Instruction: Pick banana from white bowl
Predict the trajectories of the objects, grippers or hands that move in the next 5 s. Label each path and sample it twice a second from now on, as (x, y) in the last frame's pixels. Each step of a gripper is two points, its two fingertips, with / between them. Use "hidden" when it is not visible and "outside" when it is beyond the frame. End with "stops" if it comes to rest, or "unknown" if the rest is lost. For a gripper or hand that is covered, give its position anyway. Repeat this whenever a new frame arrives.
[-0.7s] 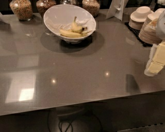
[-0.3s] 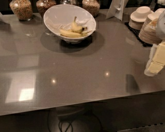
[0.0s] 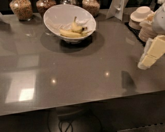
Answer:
robot gripper: (141, 67)/(141, 24) (127, 54)/(131, 18) (118, 46)/(124, 15) (111, 41)/(120, 13) (95, 38)/(109, 10) (87, 32)/(104, 5) (81, 28)/(101, 3) (77, 25)/(96, 2) (71, 19)/(84, 2) (66, 18)/(83, 3) (64, 19)/(82, 7)

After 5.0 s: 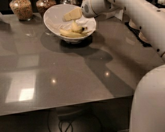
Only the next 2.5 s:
robot gripper: (64, 19)/(82, 7) (66, 22)/(83, 12) (68, 26)/(84, 16) (70, 29)/(83, 21) (73, 31)/(81, 25) (72, 30)/(79, 24)

